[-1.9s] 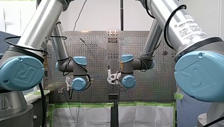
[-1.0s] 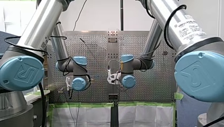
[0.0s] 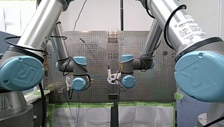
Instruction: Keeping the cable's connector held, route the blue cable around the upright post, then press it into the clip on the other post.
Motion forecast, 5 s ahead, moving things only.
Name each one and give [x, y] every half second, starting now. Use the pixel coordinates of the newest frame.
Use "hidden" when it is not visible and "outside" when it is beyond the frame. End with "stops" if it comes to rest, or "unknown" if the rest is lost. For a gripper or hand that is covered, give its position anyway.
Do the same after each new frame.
blue cable: [78, 100] [78, 100] [78, 100] [78, 101] [77, 101] [77, 101] [77, 101] [78, 101] [78, 99] [78, 95] [77, 90]
robot's left gripper: [88, 77] [88, 77] [88, 77] [88, 77] [87, 81] [87, 82] [87, 82] [87, 82] [88, 78] [86, 73] [86, 61]
robot's right gripper: [120, 75] [120, 75] [120, 75] [120, 75] [120, 75] [120, 75] [120, 75] [120, 75] [117, 74] [114, 61] [112, 47]

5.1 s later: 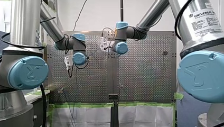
blue cable: [77, 88] [77, 84] [75, 79] [72, 75] [71, 76] [69, 76] [66, 75] [65, 75] [67, 76] [69, 77] [72, 80]
robot's left gripper: [85, 59] [83, 46] [81, 36] [81, 31] [79, 28] [76, 30] [73, 36] [70, 42] [74, 45] [77, 48] [77, 48]
robot's right gripper: [112, 45] [110, 41] [109, 40] [109, 34] [107, 38] [105, 37] [105, 34] [105, 33] [106, 41] [107, 49] [108, 61]

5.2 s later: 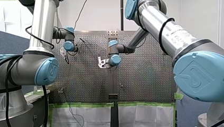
blue cable: [73, 81] [79, 82] [80, 82] [80, 82] [82, 80] [83, 78] stops
robot's right gripper: [108, 65] [110, 75] [112, 85] [114, 93] [119, 103] [126, 115] [127, 117] stops

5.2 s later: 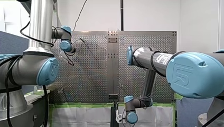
robot's left gripper: [74, 49] [73, 48] [73, 48] [74, 46] [75, 43] [75, 39] [75, 34] [77, 34] [78, 33] stops

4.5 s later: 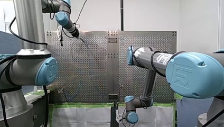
robot's left gripper: [78, 34] [79, 33] [79, 34] [78, 34] [77, 34] [82, 34] [88, 34] [90, 39] [95, 46] [92, 47] [92, 50]

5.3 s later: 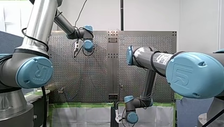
robot's left gripper: [91, 49] [91, 49] [90, 50] [90, 55] [90, 56] [92, 59] [93, 66] [91, 68] [91, 71] [92, 78] [93, 80]

